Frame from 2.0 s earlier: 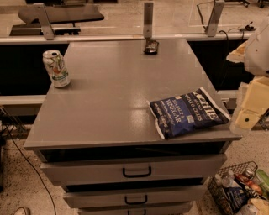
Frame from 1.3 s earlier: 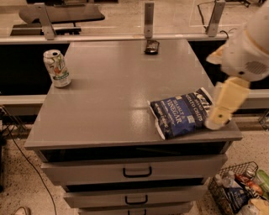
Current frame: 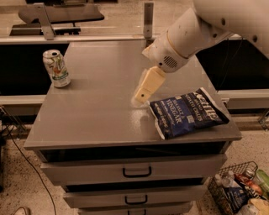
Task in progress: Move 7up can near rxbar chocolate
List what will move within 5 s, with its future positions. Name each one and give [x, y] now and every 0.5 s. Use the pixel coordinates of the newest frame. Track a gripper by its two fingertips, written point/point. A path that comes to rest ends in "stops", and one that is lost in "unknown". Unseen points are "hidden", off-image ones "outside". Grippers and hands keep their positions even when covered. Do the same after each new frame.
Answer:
white and green 7up can: [56, 69] [56, 69] [56, 69] [56, 69] [56, 69] [56, 69] [56, 69] [62, 66] [80, 59] [97, 54] [111, 51]
robot gripper: [136, 103]/[142, 52] [109, 90]/[124, 46] [85, 80]/[106, 42] [69, 79]/[93, 46] [55, 79]/[82, 49] [48, 79]/[73, 52] [42, 79]/[64, 55] [51, 71]/[60, 57] [70, 63]/[78, 50] [87, 57]/[96, 45] [102, 54]/[112, 42]

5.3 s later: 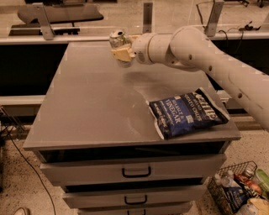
white and green 7up can: [121, 49] [145, 40] [169, 32] [173, 36] [173, 37] [170, 38] [169, 41] [171, 42] stops
robot gripper: [112, 52]/[123, 39] [136, 44]/[147, 32] [160, 36]/[172, 24] [164, 39]/[176, 28] [164, 39]/[177, 30] [162, 40]/[175, 31] [158, 41]/[176, 32] [153, 45]/[185, 32] [159, 42]/[195, 25] [169, 36]/[206, 14] [180, 30]/[217, 3]

